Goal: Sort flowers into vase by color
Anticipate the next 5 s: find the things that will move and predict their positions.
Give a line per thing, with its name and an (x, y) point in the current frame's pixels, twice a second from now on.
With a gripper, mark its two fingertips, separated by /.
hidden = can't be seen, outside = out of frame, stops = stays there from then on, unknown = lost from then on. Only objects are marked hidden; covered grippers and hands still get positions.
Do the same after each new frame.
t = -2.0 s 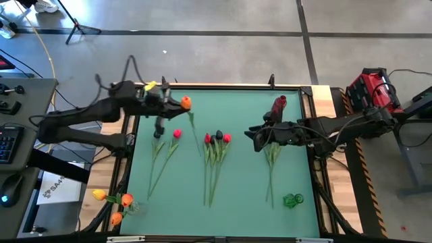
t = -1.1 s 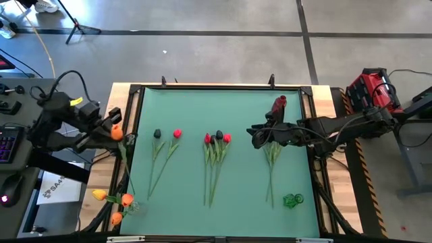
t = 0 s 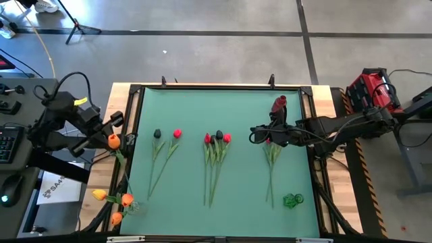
orange tulip: (121, 159) (128, 156) (161, 151) (158, 163) (131, 167) (122, 174) (119, 178) (120, 179) (120, 179) (120, 181) (122, 183)
robot's left gripper: (120, 148)/(120, 148) (128, 147)/(128, 147) (166, 137)/(166, 137) (159, 153)/(159, 153) (122, 158)/(122, 158) (123, 166)/(123, 166) (121, 167)/(121, 167) (119, 171)/(118, 171) (118, 171)/(118, 171) (118, 173)/(118, 173) (121, 181)/(121, 181)

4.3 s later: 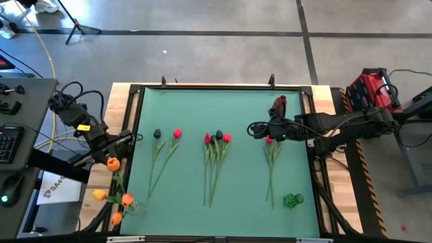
orange tulip: (119, 180) (121, 182) (123, 184) (125, 188) (126, 195) stops
robot's left gripper: (118, 171)/(118, 171) (121, 180)/(121, 180) (127, 179)/(122, 182) (126, 180)/(115, 185) (118, 184)/(105, 189) (114, 171)/(101, 176) (144, 134)/(139, 141) (176, 129)/(176, 136) (194, 118)/(197, 124) (203, 115)/(206, 121) (206, 109)/(208, 114)
robot's right gripper: (252, 128)/(257, 128) (251, 130)/(256, 130) (251, 131)/(256, 131) (251, 129)/(256, 129) (248, 136)/(256, 134) (247, 139)/(256, 137) (270, 143)/(280, 143) (269, 142)/(277, 141) (268, 144)/(273, 143) (262, 146)/(267, 145) (260, 145)/(265, 143)

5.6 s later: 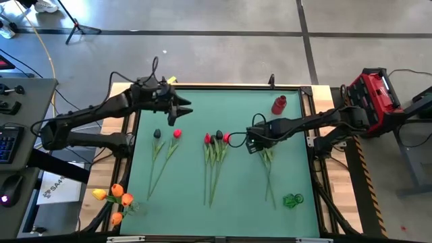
red tulip: (267, 166) (267, 167) (267, 165) (267, 163) (268, 130) (284, 91) (298, 72) (298, 70) stops
robot's left gripper: (191, 104)/(192, 110) (189, 103)/(190, 109) (189, 103)/(191, 109) (189, 103)/(191, 110) (190, 103)/(191, 109) (190, 101)/(191, 107) (188, 99)/(189, 106) (187, 96)/(188, 103) (187, 96)/(188, 103) (187, 93)/(188, 100) (186, 91)/(188, 98)
robot's right gripper: (258, 146)/(264, 144) (255, 153)/(260, 150) (258, 146)/(263, 144) (257, 148)/(258, 148) (253, 120)/(253, 120) (288, 74)/(288, 74) (304, 57)/(304, 57) (301, 56)/(301, 56) (299, 54)/(299, 54) (300, 57)/(300, 57) (303, 52)/(303, 52)

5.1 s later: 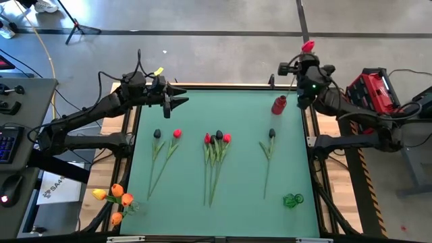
red tulip: (299, 67) (298, 66) (298, 68) (297, 66) (293, 70) (287, 75) (281, 81) stops
robot's left gripper: (186, 92)/(188, 98) (186, 92)/(188, 98) (186, 92)/(188, 98) (186, 91)/(188, 98) (186, 91)/(188, 98) (186, 90)/(188, 96) (185, 91)/(187, 97) (177, 98)/(180, 103) (167, 115)/(172, 118) (170, 132)/(176, 134) (175, 140)/(179, 142)
robot's right gripper: (302, 53)/(302, 53) (301, 53)/(301, 53) (301, 55)/(301, 55) (302, 50)/(302, 50) (298, 58)/(298, 58) (290, 73)/(290, 73) (286, 78)/(294, 79) (269, 83)/(275, 82) (244, 115)/(249, 113) (242, 124)/(246, 122) (242, 126)/(246, 124)

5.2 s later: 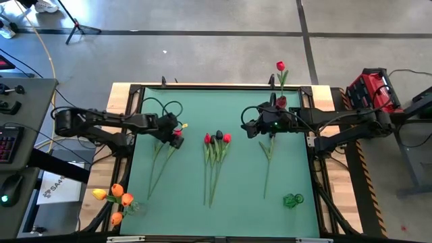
red tulip: (168, 155) (171, 156) (171, 156) (171, 156) (174, 153) (189, 135) (201, 119) (210, 114) (215, 113) (227, 107) (255, 93)
robot's left gripper: (175, 142)/(179, 144) (182, 138)/(182, 138) (182, 138)/(182, 139) (178, 139)/(182, 141) (183, 141)/(184, 141) (197, 118)/(197, 118) (203, 105)/(203, 105) (212, 99)/(212, 99) (218, 99)/(218, 99) (218, 100)/(218, 101) (207, 90)/(208, 94)
robot's right gripper: (242, 126)/(247, 125) (242, 127)/(247, 125) (243, 134)/(247, 132) (243, 134)/(247, 133) (242, 134)/(247, 133) (222, 141)/(225, 138) (216, 126)/(218, 123) (211, 122)/(215, 118) (213, 112)/(216, 109) (214, 109)/(214, 109) (238, 91)/(238, 91)

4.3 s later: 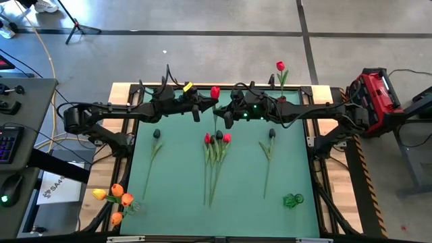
red tulip: (215, 113) (243, 99) (271, 84) (284, 77) (297, 70) (294, 71) (292, 77) stops
robot's left gripper: (218, 101)/(218, 101) (215, 94)/(215, 98) (201, 93)/(203, 97) (201, 95)/(202, 99) (200, 94)/(202, 98) (200, 94)/(202, 98) (200, 94)/(202, 98) (198, 97)/(200, 101) (188, 114)/(191, 116) stops
robot's right gripper: (214, 112)/(214, 111) (221, 102)/(221, 102) (273, 81)/(273, 81) (298, 70)/(298, 70) (298, 67)/(298, 67) (295, 67)/(295, 67) (291, 69)/(297, 68) (283, 67)/(290, 66) (246, 110)/(251, 109) (225, 141)/(231, 141) (223, 146)/(229, 146)

